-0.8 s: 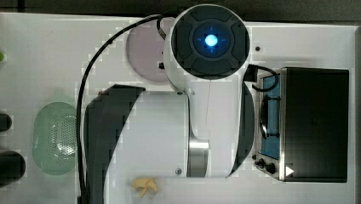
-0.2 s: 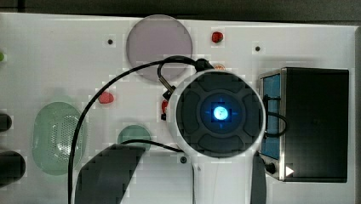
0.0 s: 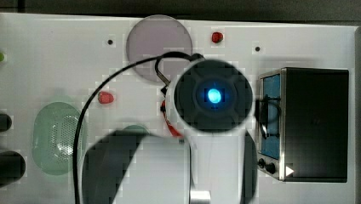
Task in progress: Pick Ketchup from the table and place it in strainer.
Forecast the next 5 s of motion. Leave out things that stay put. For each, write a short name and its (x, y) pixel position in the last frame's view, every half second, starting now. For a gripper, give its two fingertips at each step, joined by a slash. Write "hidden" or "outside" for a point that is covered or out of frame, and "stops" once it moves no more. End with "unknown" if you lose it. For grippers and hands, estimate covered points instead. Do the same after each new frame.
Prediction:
red ketchup bottle: (176, 122) hidden hidden hidden hidden hidden (160, 107) (110, 120) (64, 136) (61, 138) hidden
gripper: (203, 127)/(176, 100) (193, 118)/(166, 109) (190, 113)/(165, 115) (185, 115)/(162, 117) (183, 122)/(164, 124) (183, 113)/(167, 114) (173, 101)/(153, 102) (119, 112)/(96, 113) (66, 136)/(44, 136) (68, 144)/(41, 141) (80, 142)/(53, 136)

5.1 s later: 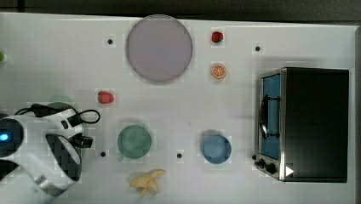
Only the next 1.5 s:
gripper: (85, 140)/(58, 132) (116, 122)/(84, 101) (214, 120)/(191, 84) (240, 132)/(222, 96)

